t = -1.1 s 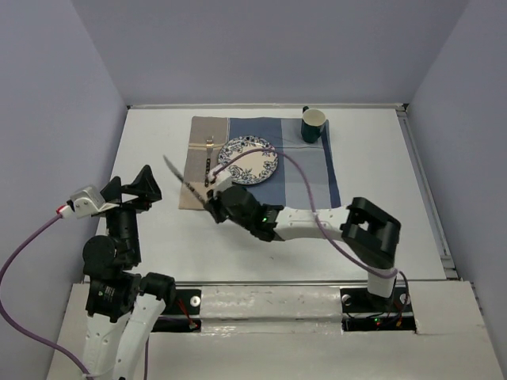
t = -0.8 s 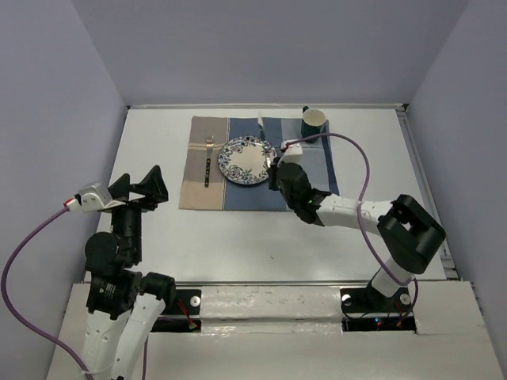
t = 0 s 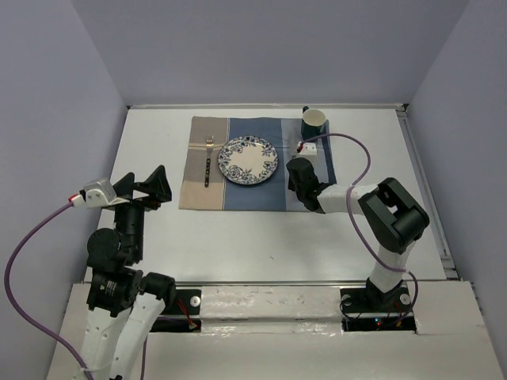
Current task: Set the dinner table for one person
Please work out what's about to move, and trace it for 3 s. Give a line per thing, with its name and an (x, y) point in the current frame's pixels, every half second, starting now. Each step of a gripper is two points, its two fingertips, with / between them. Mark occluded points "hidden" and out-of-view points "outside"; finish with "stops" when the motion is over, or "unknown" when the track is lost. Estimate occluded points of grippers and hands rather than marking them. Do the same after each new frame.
robot's left gripper: (132, 171)/(161, 165) (133, 171)/(162, 165) (133, 171)/(162, 165) (132, 171)/(161, 164) (133, 171)/(162, 164) (149, 167)/(178, 167) (159, 165)/(188, 171)
robot's right gripper: (295, 175)/(296, 175) (292, 177)/(293, 177) (287, 176)/(297, 177) (276, 165)/(301, 166) (282, 162)/(307, 163) (290, 159)/(314, 154) (327, 161)/(350, 149)

